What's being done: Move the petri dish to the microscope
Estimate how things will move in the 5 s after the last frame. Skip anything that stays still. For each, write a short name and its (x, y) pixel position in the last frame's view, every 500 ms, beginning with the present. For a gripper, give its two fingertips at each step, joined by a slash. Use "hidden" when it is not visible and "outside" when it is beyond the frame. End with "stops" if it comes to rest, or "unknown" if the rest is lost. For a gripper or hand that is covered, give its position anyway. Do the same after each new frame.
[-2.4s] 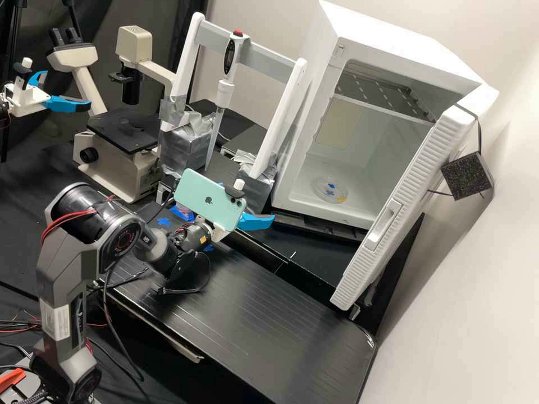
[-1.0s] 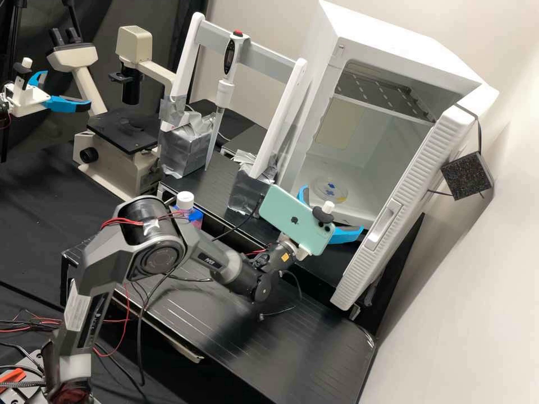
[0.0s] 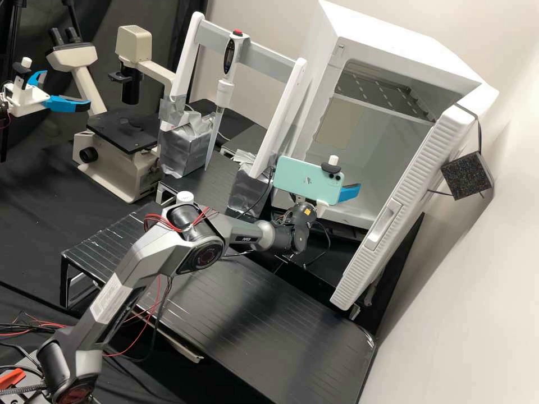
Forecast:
robot's right gripper: (361, 186)/(304, 165) (355, 189)/(299, 171) (360, 189)/(304, 172) (361, 194)/(305, 178) (363, 195)/(306, 181) (363, 197)/(307, 182) (369, 200)/(312, 180) (366, 200)/(310, 181) (366, 200)/(310, 183) (357, 194)/(321, 184) (355, 193)/(319, 182)

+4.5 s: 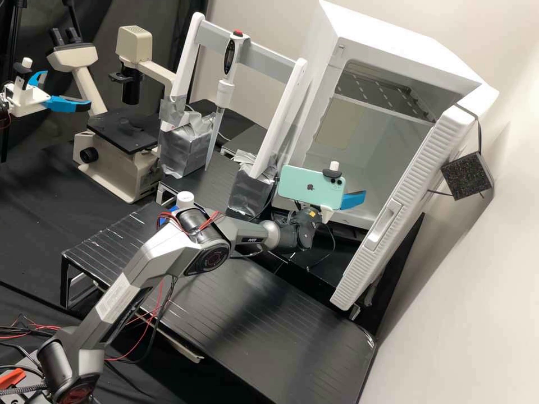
robot's right gripper: (357, 194)/(321, 184) (355, 193)/(319, 182) (354, 194)/(319, 184) (354, 194)/(319, 184) (363, 199)/(307, 184) (368, 203)/(311, 187) (369, 206)/(311, 187) (372, 202)/(313, 183) (381, 206)/(323, 187) (393, 209)/(336, 184) (387, 201)/(331, 176)

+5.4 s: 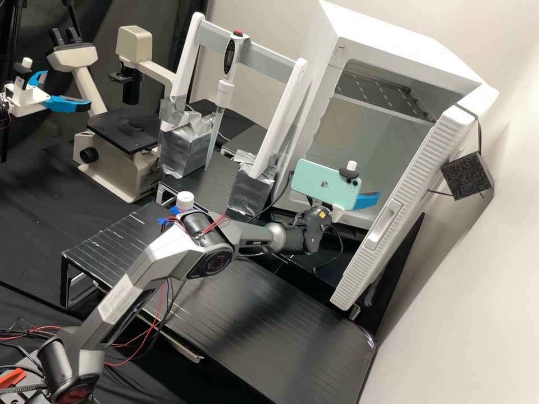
clear petri dish: hidden hidden hidden hidden hidden (343, 199) (344, 200) (344, 202) (344, 205) (304, 200) (263, 195)
robot's right gripper: (381, 196)/(325, 171) (377, 202)/(322, 177) (372, 206)/(319, 179) (364, 199)/(331, 182) (365, 200)/(332, 183) (367, 202)/(334, 184) (367, 204)/(334, 186) (372, 212)/(338, 193) (369, 208)/(332, 189) (340, 222)/(301, 203) (293, 209)/(250, 193)

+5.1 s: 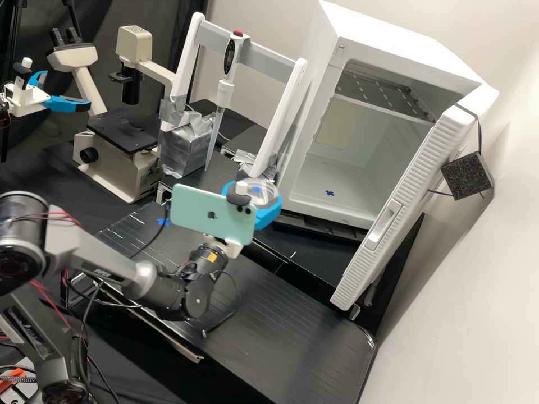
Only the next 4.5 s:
clear petri dish: (255, 194) (135, 136) (70, 117) hidden hidden hidden (112, 120) (112, 120) hidden hidden
robot's right gripper: (277, 198)/(233, 184) (165, 131)/(113, 134) (102, 107)/(50, 117) (127, 114)/(81, 116) (128, 108)/(85, 108) (133, 112)/(93, 110) (136, 115)/(96, 113) (147, 120)/(84, 117) (148, 125)/(85, 121) (148, 124)/(78, 117)

